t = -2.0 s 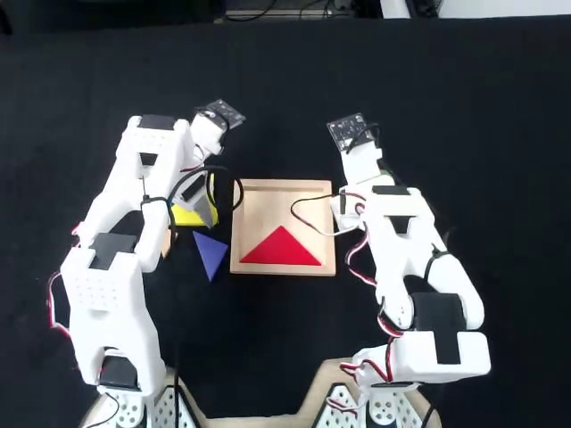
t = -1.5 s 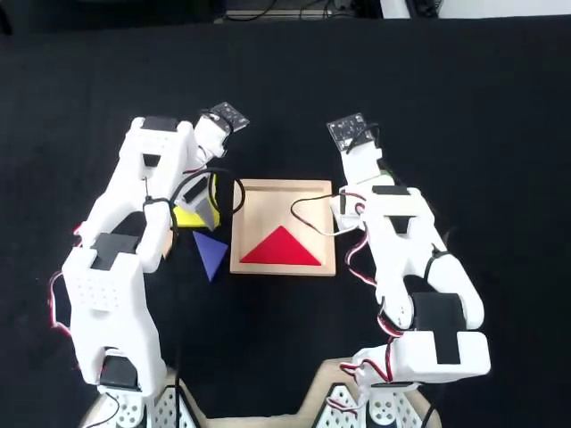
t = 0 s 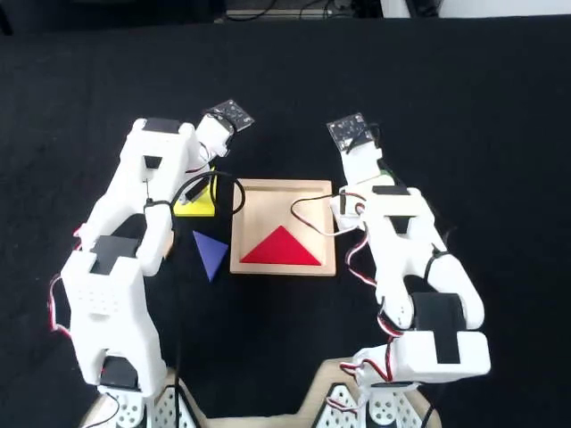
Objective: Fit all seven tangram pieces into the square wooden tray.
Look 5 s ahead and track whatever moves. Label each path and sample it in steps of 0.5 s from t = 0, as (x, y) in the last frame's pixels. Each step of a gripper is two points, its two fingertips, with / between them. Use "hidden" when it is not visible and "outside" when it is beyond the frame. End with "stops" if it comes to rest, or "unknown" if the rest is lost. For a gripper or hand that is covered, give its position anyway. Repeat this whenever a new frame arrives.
large yellow triangle: (198, 200) (201, 202) (203, 203) (203, 205) (203, 207) (203, 208) (203, 208) (203, 206) (203, 205) (211, 198) (213, 198)
left gripper: (198, 206)/(191, 201) (208, 220)/(193, 203) (217, 216)/(195, 202) (221, 228)/(194, 207) (224, 237)/(193, 212) (223, 235)/(195, 213) (226, 231)/(195, 210) (222, 229)/(195, 210) (218, 226)/(194, 210) (216, 204)/(204, 196) (214, 199)/(206, 194)

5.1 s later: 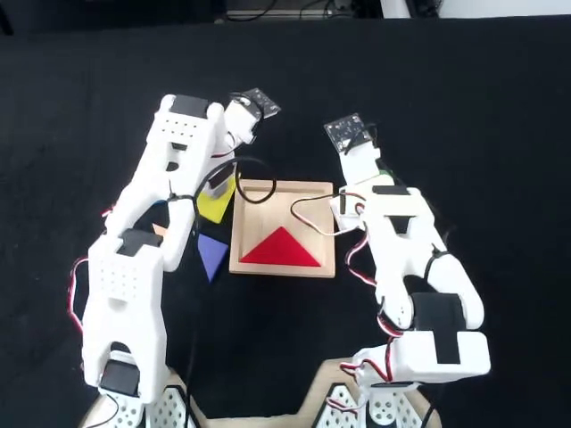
large yellow triangle: (212, 199) (209, 210) (209, 215) (212, 223) (220, 206) (233, 204) (241, 203) (251, 203) (264, 184) (261, 199) (258, 214)
left gripper: (214, 200)/(206, 194) (212, 209)/(204, 204) (213, 214)/(205, 208) (217, 222)/(209, 216) (226, 207)/(218, 202) (243, 205)/(234, 203) (252, 204)/(242, 204) (261, 204)/(252, 204) (274, 185)/(264, 185) (279, 189)/(261, 192) (283, 194)/(258, 200)

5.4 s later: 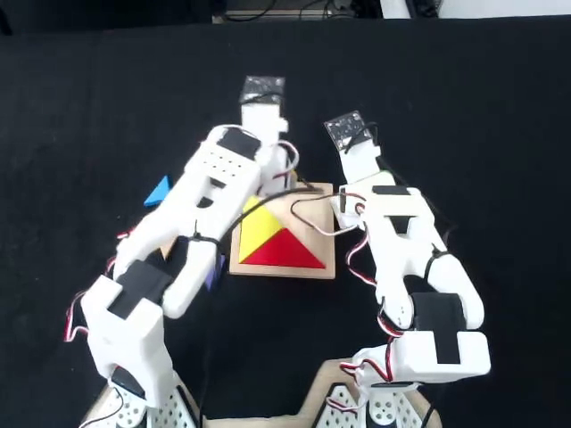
left gripper: (287, 198)/(255, 206) (291, 214)/(272, 215) (287, 225)/(276, 223) (288, 226)/(277, 222) (292, 222)/(281, 218) (296, 218)/(285, 214) (233, 123)/(186, 146) (166, 158)/(110, 189) (141, 219)/(105, 246) (150, 231)/(128, 266) (153, 224)/(137, 267)
right gripper: (365, 226)/(376, 223) (396, 220)/(406, 219) (404, 220)/(414, 220) (403, 220)/(414, 220) (403, 219)/(413, 219) (402, 218)/(413, 218) (402, 218)/(413, 218) (402, 218)/(413, 218) (397, 216)/(408, 215) (382, 212)/(396, 209) (378, 218)/(395, 211)

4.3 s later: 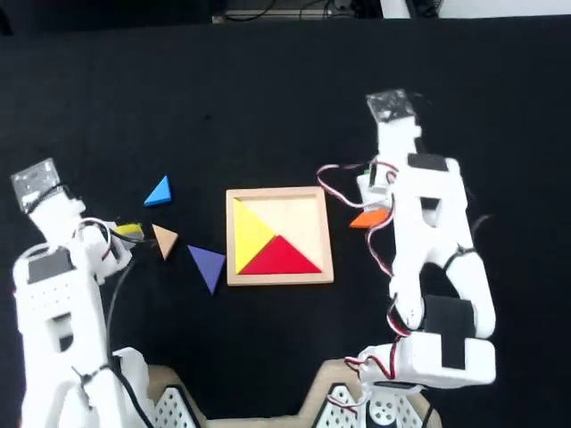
orange parallelogram: (377, 215) (377, 215) hidden hidden hidden (388, 225) hidden hidden hidden (384, 218) (381, 218)
left gripper: (147, 235)/(122, 265) (153, 225)/(137, 267) stops
right gripper: (389, 211)/(401, 210) (372, 212)/(388, 208) (387, 228)/(405, 217) (395, 245)/(415, 230) (393, 266)/(413, 249) (379, 246)/(401, 233) (380, 235)/(403, 223) (378, 231)/(401, 219) (374, 229)/(399, 217) (371, 226)/(396, 214) (365, 218)/(394, 212)

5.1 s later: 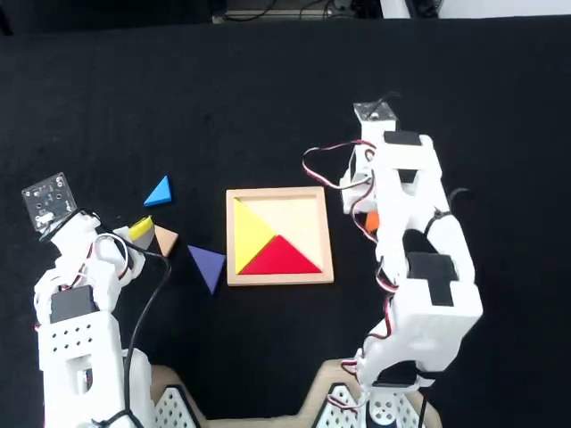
orange parallelogram: (381, 218) (381, 218) (380, 218) (380, 217) (380, 217) (375, 222) (369, 222) (365, 220) (367, 220) (369, 220) (374, 219)
right gripper: (364, 217)/(393, 211) (365, 218)/(393, 212) (365, 219)/(393, 213) (368, 219)/(393, 214) (374, 219)/(393, 215) (370, 224)/(389, 217) (361, 225)/(380, 217) (356, 225)/(375, 215) (358, 224)/(377, 215) (361, 224)/(380, 215) (366, 221)/(385, 211)

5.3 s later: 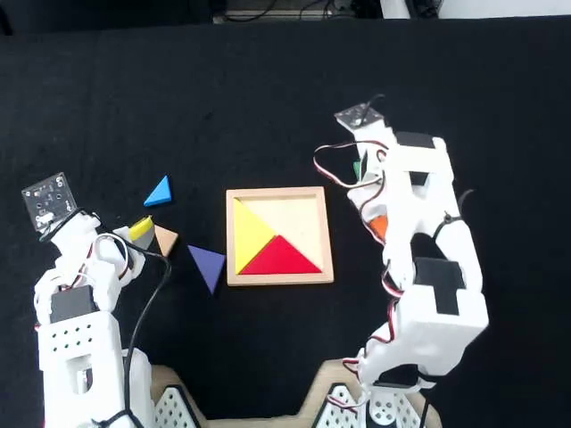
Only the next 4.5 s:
orange parallelogram: (377, 218) (377, 218) (375, 217) (373, 215) (331, 229) (306, 238) (309, 238) stops
right gripper: (368, 219)/(387, 210) (367, 220)/(385, 210) (366, 220)/(385, 210) (364, 218)/(383, 208) (322, 232)/(341, 223) (298, 241)/(317, 233) (299, 242)/(319, 233) (302, 236)/(325, 226) (307, 231)/(331, 223) (301, 225)/(325, 216)

